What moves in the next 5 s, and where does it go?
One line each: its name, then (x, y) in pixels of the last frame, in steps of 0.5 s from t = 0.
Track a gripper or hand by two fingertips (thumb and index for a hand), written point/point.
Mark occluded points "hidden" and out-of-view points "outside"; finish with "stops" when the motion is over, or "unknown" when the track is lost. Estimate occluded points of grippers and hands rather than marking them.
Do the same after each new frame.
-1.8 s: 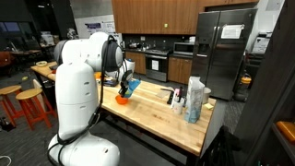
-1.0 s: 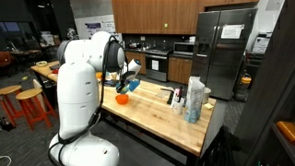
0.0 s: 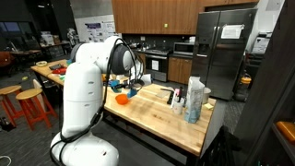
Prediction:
blue bowl: (116, 86) (117, 85) (116, 85) (115, 90) (117, 94) (124, 94) (130, 94) (135, 96) (137, 99) (138, 102) (138, 102)
yellow ball: (119, 90) (121, 91) (121, 97) stops
gripper: (111, 88)/(111, 88) (113, 86)/(113, 86) (112, 84)/(112, 84) (110, 92)/(110, 92) (112, 96)/(112, 96) (118, 90)/(118, 90) (128, 95)/(128, 96) (133, 100)/(133, 100) (134, 103)/(134, 103) stops

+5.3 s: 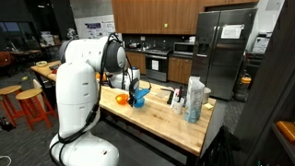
orange bowl: (122, 99) (122, 99) (122, 99) (122, 99) (122, 99) (122, 99) (122, 99) (122, 99) (123, 99) (127, 98) (131, 97)
yellow ball: (119, 99) (119, 99) (119, 99) (119, 99) (119, 99) (119, 99) (119, 99) (119, 99) (119, 99) (123, 97) (128, 97)
gripper: (135, 104)/(132, 106) (137, 101)/(130, 106) (135, 95)/(129, 100) (131, 93)/(125, 99) (126, 94)/(121, 100) (123, 96)/(119, 101) (122, 98)/(119, 104) (122, 100)/(120, 105) (122, 102)/(122, 103) (126, 101)/(126, 102) (129, 101)/(129, 101)

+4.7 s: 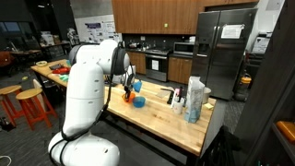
blue bowl: (139, 102) (141, 103) (144, 106) (146, 108) stops
orange bowl: (129, 97) (132, 97) (137, 99) (141, 100) stops
gripper: (128, 101)/(127, 101) (130, 101)/(130, 101) (134, 102)/(134, 102) (137, 104)/(137, 104) (139, 105)/(138, 106) (136, 105)/(136, 105) (135, 105)/(135, 105) (136, 104)/(135, 105) (136, 103)/(135, 104) (137, 98)/(136, 98) (138, 100)/(138, 100)

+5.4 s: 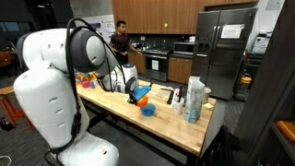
orange bowl: (141, 101) (139, 104) (137, 101) (132, 102) (128, 104) (126, 106) (139, 103) (142, 102) stops
yellow ball: (140, 100) (137, 102) (136, 99) (132, 100) hidden hidden hidden hidden hidden hidden (144, 99)
human hand on the left: (124, 53)/(125, 54) (157, 57)/(158, 58) (195, 64)/(196, 66) outside outside outside outside outside outside outside outside
human hand on the right: (140, 53)/(142, 54) outside (211, 63)/(210, 65) outside outside outside outside outside outside outside outside
gripper: (136, 105)/(136, 105) (133, 107)/(133, 108) (132, 104)/(131, 105) (127, 105)/(126, 105) (121, 106)/(120, 106) (121, 109)/(120, 109) (134, 105)/(134, 106) (138, 104)/(138, 104) (139, 105)/(138, 106) (139, 101)/(135, 105) (139, 92)/(134, 98)

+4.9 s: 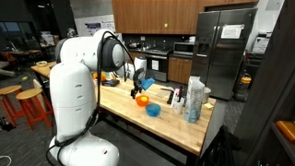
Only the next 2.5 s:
gripper: (140, 93)/(134, 99) (135, 88)/(128, 94) (129, 94)/(122, 100) (123, 96)/(115, 104) (124, 93)/(116, 102) (125, 93)/(116, 102)

